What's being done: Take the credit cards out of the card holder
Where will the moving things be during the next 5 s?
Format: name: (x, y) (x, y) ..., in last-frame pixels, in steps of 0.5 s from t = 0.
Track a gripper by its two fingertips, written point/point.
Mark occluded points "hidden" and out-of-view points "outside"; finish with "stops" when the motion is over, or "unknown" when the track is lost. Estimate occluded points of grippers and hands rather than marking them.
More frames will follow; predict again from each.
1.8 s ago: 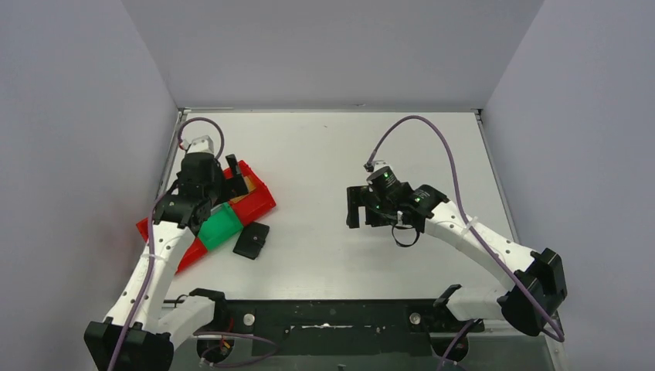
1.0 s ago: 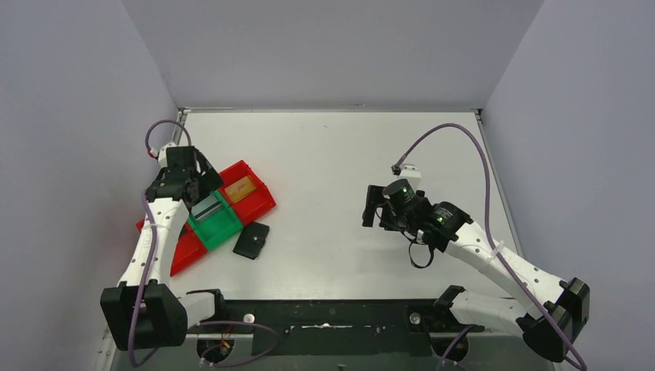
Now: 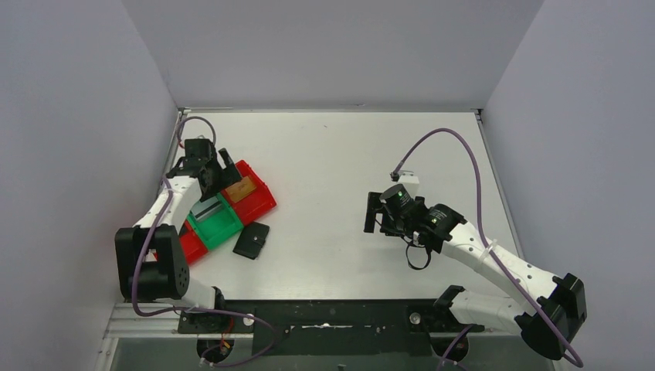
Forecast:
red and green three-bin tray: (210, 218) (230, 213) (250, 207) (269, 201) (274, 199) (274, 199) (274, 199) (282, 196) (301, 193) (322, 192) (328, 191)
robot's left gripper: (217, 192)/(239, 179) (237, 190)/(259, 182) (266, 190)/(287, 185) (286, 187)/(307, 183) (284, 176)/(308, 172) (235, 183)/(261, 174) (201, 211)/(227, 194) (204, 217)/(230, 200) (222, 220)/(246, 205) (242, 210)/(265, 199) (261, 204)/(281, 194)
robot's right gripper: (366, 223)/(395, 226) (366, 224)/(396, 227) (369, 222)/(399, 227) (376, 224)/(404, 231) (376, 219)/(404, 226) (346, 206)/(374, 212) (321, 183)/(348, 183) (332, 173)/(358, 177) (352, 184)/(379, 190) (376, 182)/(402, 191) (376, 175)/(401, 185)

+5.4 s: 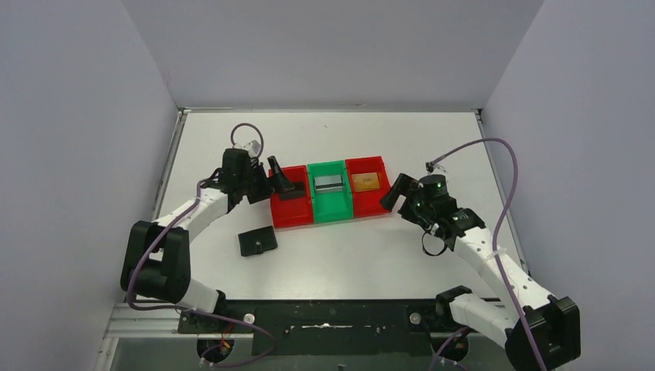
black card holder: (257, 241) (257, 241) (257, 241) (261, 242) (283, 253) (323, 257) (334, 257) (339, 258) (347, 260) (348, 261) (342, 261)
robot's left gripper: (274, 194)/(293, 185) (243, 192)/(267, 180) (235, 232)/(255, 218) (238, 241)/(257, 227) (266, 254)/(285, 245) (307, 256)/(324, 252) (310, 252)/(333, 250) (314, 248)/(334, 250) (329, 271)/(346, 276) (326, 264)/(345, 266) (321, 264)/(338, 264)
robot's right gripper: (381, 201)/(404, 212) (373, 216)/(394, 228) (366, 223)/(388, 236) (375, 222)/(397, 236) (379, 216)/(402, 232) (375, 222)/(398, 237) (365, 245)/(384, 260) (350, 253)/(365, 270) (353, 247)/(365, 262) (354, 236)/(371, 248) (343, 250)/(359, 257)

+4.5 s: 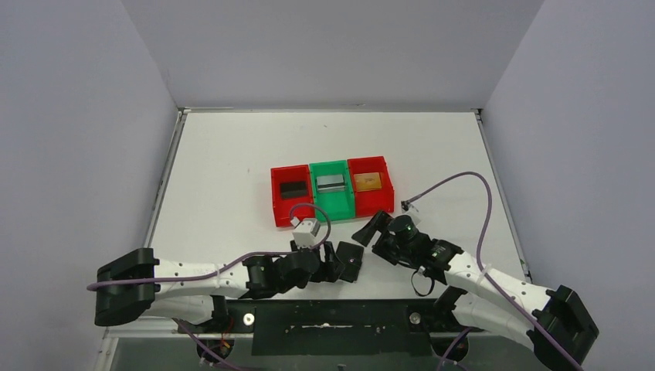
black card holder: (348, 261) (342, 261) (337, 260) stops
robot's left gripper: (325, 263)/(344, 265) (321, 265)/(338, 265) (321, 268)/(333, 267) (306, 270)/(320, 267) (307, 269)/(322, 266) (316, 264)/(332, 261) (325, 262)/(333, 261) stops
robot's right gripper: (354, 237)/(371, 249) (341, 250)/(357, 256) (338, 244)/(358, 248) (335, 253)/(350, 254) (338, 254)/(346, 255) (337, 255)/(343, 256) (339, 254)/(343, 256) (338, 247)/(347, 251) (331, 252)/(341, 260) (331, 253)/(339, 260) (327, 254)/(335, 263)

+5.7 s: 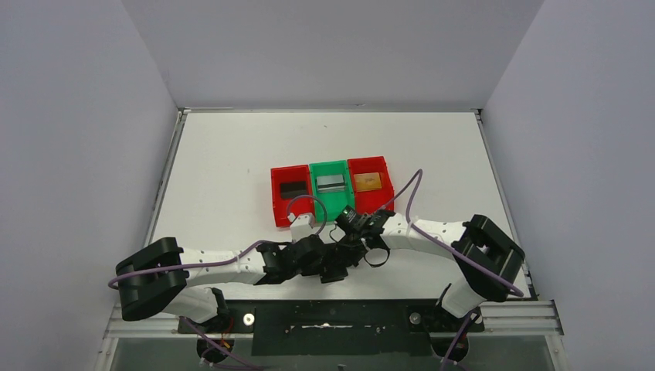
black card holder: (333, 262) (333, 262) (330, 263) (326, 265) (326, 265) (325, 265) (325, 265) (323, 264) (317, 263) (319, 262) (322, 261)
robot's left gripper: (323, 264)/(328, 263) (323, 264)/(327, 263) (321, 264)/(325, 263) (312, 268)/(322, 267) (298, 266)/(311, 263) (287, 264)/(300, 260) (286, 268)/(300, 264) (289, 264)/(304, 261) (282, 256)/(298, 252) (288, 259)/(305, 255) (307, 259)/(324, 257)
robot's right gripper: (332, 261)/(334, 263) (335, 259)/(335, 260) (350, 256)/(351, 258) (352, 249)/(369, 261) (320, 253)/(341, 256) (338, 258)/(346, 259) (342, 257)/(343, 257) (339, 250)/(340, 250) (319, 248)/(319, 248) (353, 246)/(353, 246) (359, 263)/(359, 264)

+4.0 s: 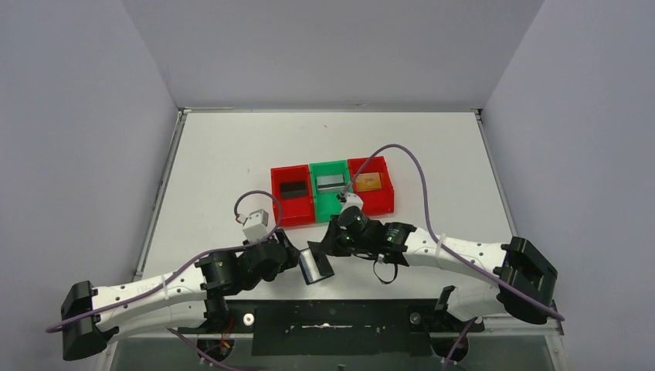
robot's left gripper: (282, 256)/(298, 252) (289, 259)/(306, 256) (307, 259)/(324, 257) (304, 262)/(321, 260) (304, 262)/(322, 260) (309, 261)/(326, 259) (328, 262)/(343, 261) (336, 266)/(347, 266) (337, 268)/(341, 268) (326, 265)/(333, 264) (304, 265)/(317, 263)
robot's right gripper: (319, 249)/(320, 249) (355, 247)/(355, 247) (359, 263)/(359, 263) (356, 261)/(356, 261) (356, 261)/(356, 261) (354, 260)/(355, 260) (354, 259)/(355, 260) (355, 254)/(360, 257) (338, 245)/(339, 246) (337, 252)/(338, 253) (337, 252)/(337, 253)

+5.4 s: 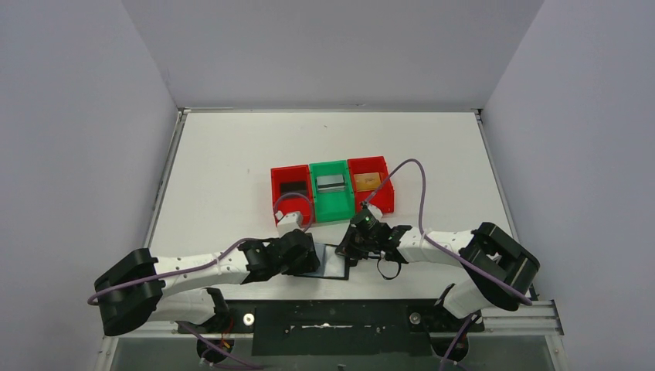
red and green three-bin tray: (332, 191) (332, 191) (332, 191) (332, 191) (332, 191) (332, 191) (332, 191) (335, 190) (340, 189) (346, 187) (347, 187)
robot's left gripper: (305, 265)/(319, 263) (315, 266)/(328, 264) (319, 263)/(330, 263) (328, 262)/(339, 261) (323, 264)/(335, 264) (281, 243)/(301, 237) (255, 224)/(277, 212) (273, 203)/(292, 196) (286, 199)/(303, 195) (285, 198)/(303, 193) (281, 233)/(293, 229)
robot's right gripper: (336, 252)/(337, 253) (336, 252)/(337, 253) (336, 252)/(337, 252) (339, 253)/(340, 253) (352, 236)/(365, 244) (341, 237)/(353, 246) (321, 239)/(336, 246) (323, 244)/(339, 251) (324, 244)/(340, 251) (324, 247)/(336, 253) (316, 255)/(323, 258)

